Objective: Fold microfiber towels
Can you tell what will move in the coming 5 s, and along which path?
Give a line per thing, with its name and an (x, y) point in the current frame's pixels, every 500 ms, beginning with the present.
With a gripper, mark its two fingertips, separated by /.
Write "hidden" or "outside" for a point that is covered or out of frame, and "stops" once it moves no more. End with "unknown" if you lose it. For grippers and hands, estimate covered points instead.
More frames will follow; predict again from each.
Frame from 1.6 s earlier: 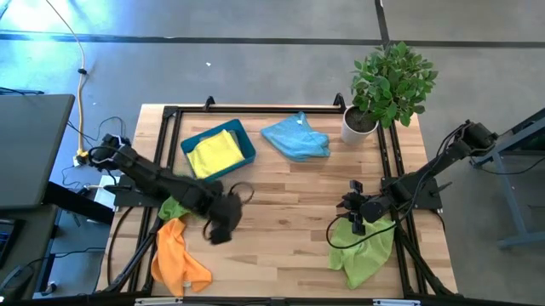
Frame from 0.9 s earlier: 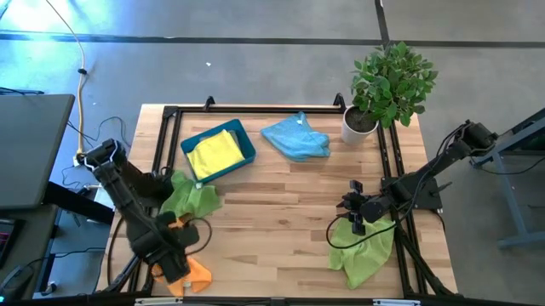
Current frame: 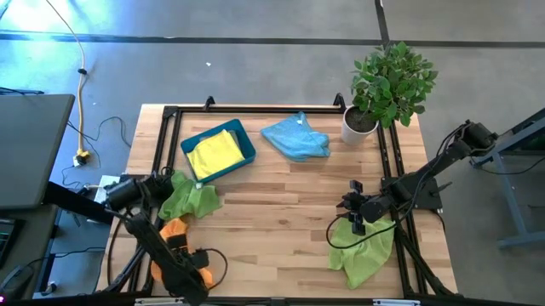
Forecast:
orange microfiber towel: (177, 259) (215, 255) (253, 250) (277, 247) (279, 245) (281, 243) (284, 240) stops
robot's left gripper: (180, 258)/(181, 266) (217, 262)/(217, 270) (275, 250)/(275, 258) (273, 263)/(269, 268) (259, 251)/(256, 257) (274, 244)/(271, 250) (293, 217)/(291, 223) (284, 221)/(281, 227) (270, 221)/(267, 226) stops
robot's right gripper: (337, 215)/(336, 208) (337, 215)/(336, 208) (337, 215)/(336, 208) (337, 215)/(336, 208) (337, 215)/(336, 208) (323, 209)/(324, 203) (319, 201)/(320, 197) (310, 225)/(311, 222) (312, 233)/(315, 229) (318, 230)/(322, 226) (314, 241)/(315, 240)

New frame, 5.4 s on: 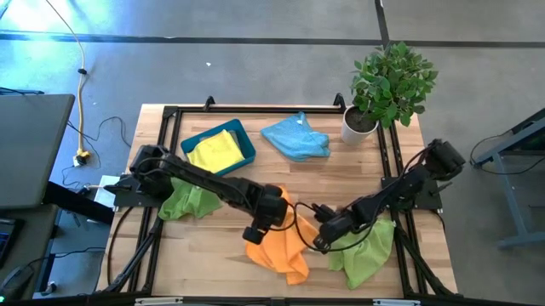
orange microfiber towel: (282, 237) (287, 236) (292, 235) (296, 234) (292, 234) (281, 234) (277, 234) (277, 234) (277, 233) (277, 232) (275, 227)
robot's left gripper: (274, 217)/(271, 223) (292, 210)/(289, 216) (286, 205)/(283, 211) (272, 220)/(270, 225) (253, 230)/(251, 236) (228, 228)/(226, 234) (242, 223)/(240, 229) (278, 204)/(278, 210) (291, 197)/(291, 203) (283, 187)/(283, 193) (275, 187)/(275, 192)
robot's right gripper: (320, 236)/(320, 236) (334, 216)/(334, 216) (347, 221)/(347, 220) (340, 224)/(345, 217) (330, 230)/(335, 223) (328, 228)/(334, 221) (320, 223)/(326, 217) (332, 237)/(336, 232) (331, 237)/(336, 233) (329, 233)/(334, 230) (334, 214)/(340, 212)

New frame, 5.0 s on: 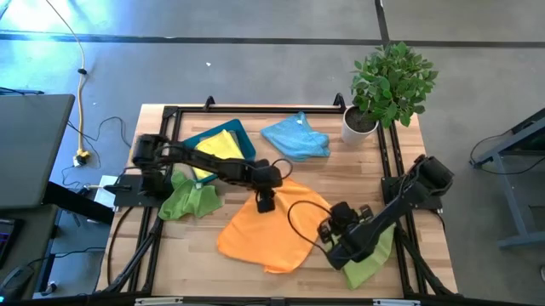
orange microfiber towel: (275, 227) (274, 225) (273, 224) (273, 224) (273, 224) (273, 224) (274, 223) (274, 221) (280, 203) (288, 178) (285, 175)
robot's left gripper: (275, 187)/(275, 192) (263, 194)/(263, 200) (263, 192)/(263, 198) (266, 188)/(265, 194) (276, 183)/(276, 189) (283, 173)/(283, 179) (275, 177)/(275, 183) (274, 177)/(274, 178) (272, 168)/(272, 168) (260, 158)/(260, 158) (266, 164)/(266, 165)
robot's right gripper: (334, 214)/(340, 212) (328, 207)/(335, 203) (325, 204)/(331, 201) (326, 208)/(328, 206) (325, 208)/(325, 208) (324, 205)/(324, 205) (326, 198)/(326, 198) (325, 194)/(325, 194) (326, 172)/(326, 172) (316, 164)/(316, 164) (317, 154)/(317, 154)

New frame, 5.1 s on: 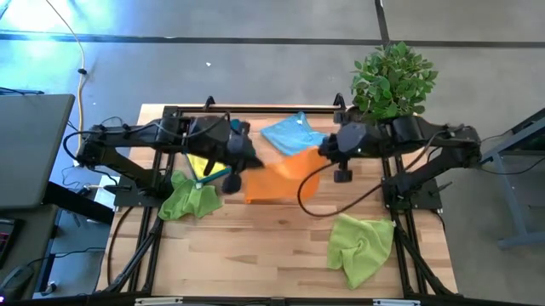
orange microfiber towel: (284, 176) (285, 167) (284, 154) (289, 136) (286, 186) (283, 213) (282, 220) (281, 219) (280, 216) stops
robot's left gripper: (266, 162)/(266, 162) (265, 155)/(265, 155) (267, 128)/(267, 128) (263, 129)/(263, 129) (260, 209)/(260, 209) (262, 248)/(262, 248) (264, 253)/(264, 253) (260, 221)/(260, 221) (260, 203)/(260, 203) (259, 197)/(259, 197) (251, 192)/(253, 198)
robot's right gripper: (319, 148)/(319, 148) (322, 152)/(322, 152) (328, 123)/(328, 123) (325, 124)/(325, 124) (310, 213)/(310, 213) (318, 240)/(318, 240) (320, 238)/(320, 238) (310, 217)/(310, 217) (306, 196)/(306, 196) (306, 191)/(306, 191) (308, 192)/(310, 184)

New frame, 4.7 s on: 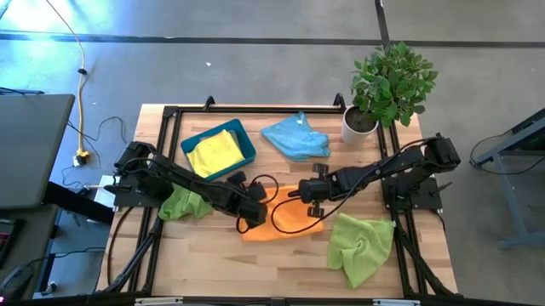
robot's left gripper: (256, 196)/(256, 196) (249, 199)/(252, 207) (255, 221)/(257, 229) (247, 234)/(249, 241) (247, 241)/(250, 249) (248, 241)/(251, 248) (248, 241)/(251, 248) (252, 231)/(254, 239) (242, 219)/(242, 226) stops
robot's right gripper: (306, 192)/(307, 189) (306, 200)/(308, 192) (304, 204)/(305, 196) (310, 203)/(311, 195) (294, 205)/(295, 197) (288, 203)/(290, 196) (292, 197)/(294, 190) (307, 206)/(311, 200) (314, 221)/(322, 215) (312, 228)/(320, 222) (318, 227)/(320, 226)

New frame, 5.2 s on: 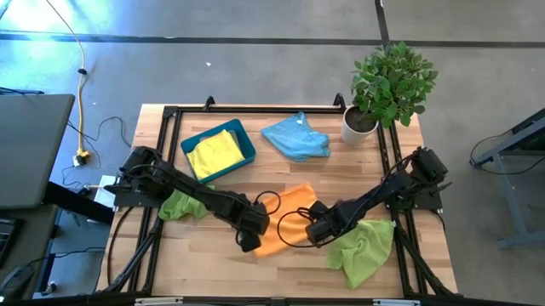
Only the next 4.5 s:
orange microfiber towel: (284, 220) (292, 221) (282, 224) (273, 229) (250, 238) (254, 239) (262, 242) (269, 244) (274, 246) (278, 247)
robot's left gripper: (251, 225)/(252, 230) (267, 230)/(268, 236) (259, 217)/(261, 223) (240, 229)/(240, 235) (230, 236)/(230, 243) (225, 236)/(225, 243) (223, 229)/(224, 235) (240, 233)/(240, 239) (246, 239)/(246, 244) (248, 232)/(249, 237)
robot's right gripper: (324, 225)/(324, 225) (333, 219)/(333, 219) (306, 231)/(306, 231) (276, 239)/(277, 238) (248, 246)/(249, 245) (281, 248)/(281, 248) (295, 270)/(295, 270) (301, 276)/(305, 267) (319, 260)/(322, 249) (315, 248)/(320, 239)

